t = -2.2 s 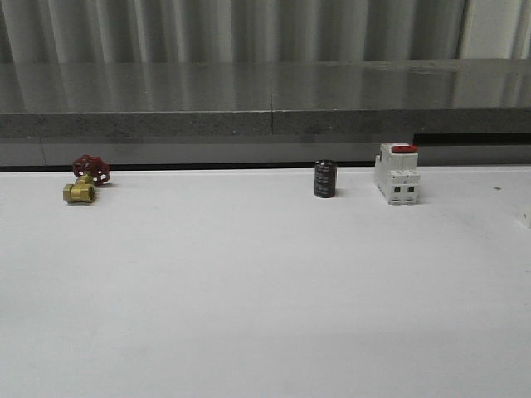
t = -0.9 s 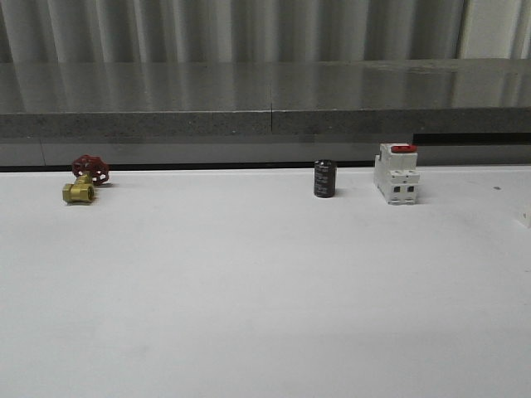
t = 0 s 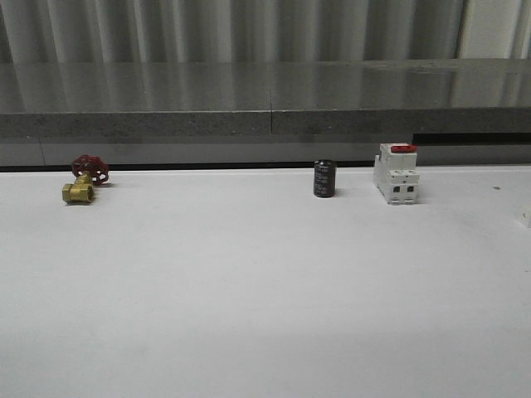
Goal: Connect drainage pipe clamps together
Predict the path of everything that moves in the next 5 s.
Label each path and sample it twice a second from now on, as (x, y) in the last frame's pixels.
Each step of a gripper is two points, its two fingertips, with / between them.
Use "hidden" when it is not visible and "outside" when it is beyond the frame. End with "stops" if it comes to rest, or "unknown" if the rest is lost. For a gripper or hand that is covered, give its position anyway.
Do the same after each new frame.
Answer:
white half-ring pipe clamp: hidden hidden hidden hidden hidden hidden hidden (187, 244) (188, 253) (188, 257) (188, 257)
robot's left gripper: outside outside outside outside outside outside (118, 214)/(133, 212) (156, 251)/(171, 249) (154, 261)/(169, 259) (137, 260)/(189, 254) (90, 104)/(142, 102)

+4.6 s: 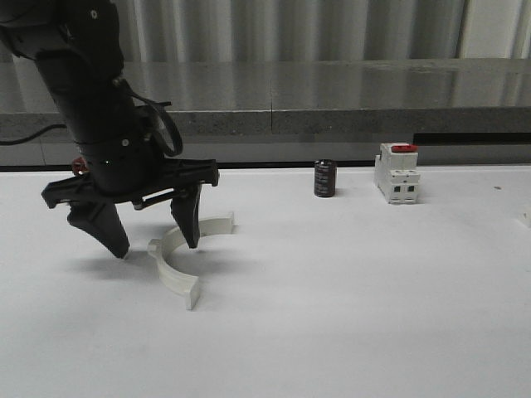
white half-ring pipe clamp: (528, 217) (528, 217) (528, 217) (528, 217) (528, 217) (528, 217) (528, 217) (528, 217) (528, 217) (528, 217) (465, 216)
robot's left gripper: (136, 254)/(189, 248) (46, 59)/(98, 56) outside outside stops

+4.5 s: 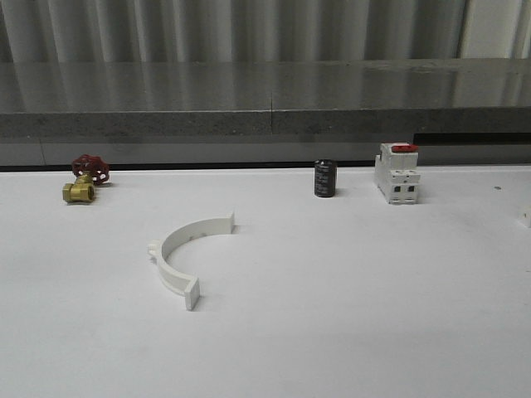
white half-ring pipe clamp: (528, 217) (465, 216) (402, 216) (339, 215) (307, 232) (276, 249) (254, 258) (248, 258) (243, 257) stops
robot's right gripper: outside outside (511, 163)/(529, 165) (366, 215)/(387, 215) (299, 235)/(319, 235) (289, 258)/(309, 258) (272, 259)/(292, 261) (262, 255)/(284, 259) (246, 248)/(289, 255) (284, 135)/(326, 141) (494, 40)/outside

